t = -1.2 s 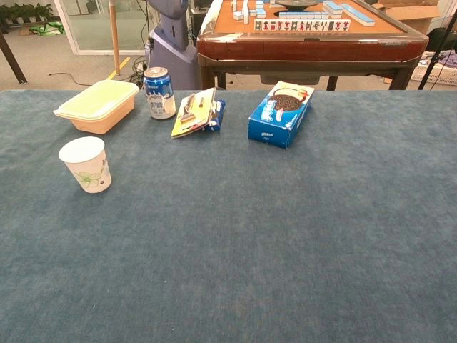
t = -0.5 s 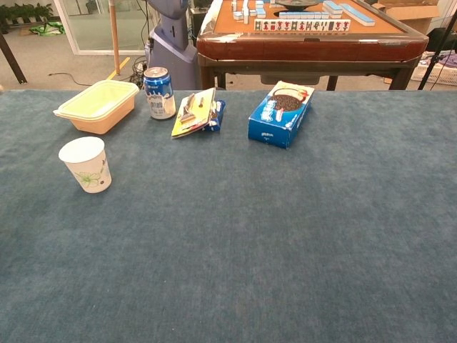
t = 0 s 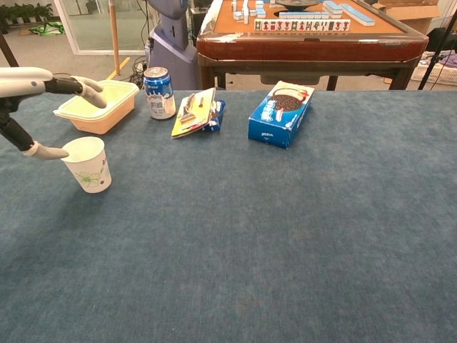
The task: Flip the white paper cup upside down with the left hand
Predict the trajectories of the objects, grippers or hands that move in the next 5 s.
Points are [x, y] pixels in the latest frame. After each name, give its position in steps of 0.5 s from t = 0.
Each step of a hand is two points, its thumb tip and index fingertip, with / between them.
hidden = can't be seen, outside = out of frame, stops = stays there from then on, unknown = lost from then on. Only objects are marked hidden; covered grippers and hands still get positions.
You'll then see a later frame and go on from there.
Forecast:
white paper cup with green floral print: [87, 165] [87, 165] [87, 165] [87, 165] [100, 161] [131, 160] [141, 167] [130, 169] stops
left robot hand: [67, 154]/[104, 106] [83, 162]/[116, 118] [76, 168]/[106, 131] [77, 166]/[100, 138] [90, 160]/[105, 135] [118, 159]/[128, 134] [126, 168]/[137, 137] [110, 169]/[130, 131] [101, 161]/[130, 129] [124, 169]/[153, 138] [129, 179]/[159, 150]

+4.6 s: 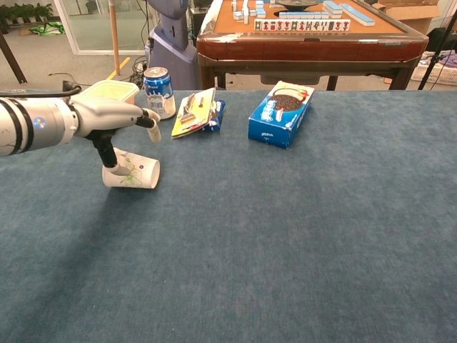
white paper cup with green floral print: [130, 169] [130, 169] [129, 171] [124, 171] [129, 163] [137, 156] [133, 161] [122, 168] [117, 170] stops
left robot hand: [129, 172]/[157, 141] [129, 180]/[160, 153] [135, 187]/[157, 161] [128, 185]/[151, 165] [141, 172]/[155, 150] [149, 156]/[159, 135] [141, 158]/[151, 137] [121, 163]/[136, 135] [97, 155]/[116, 115] outside outside

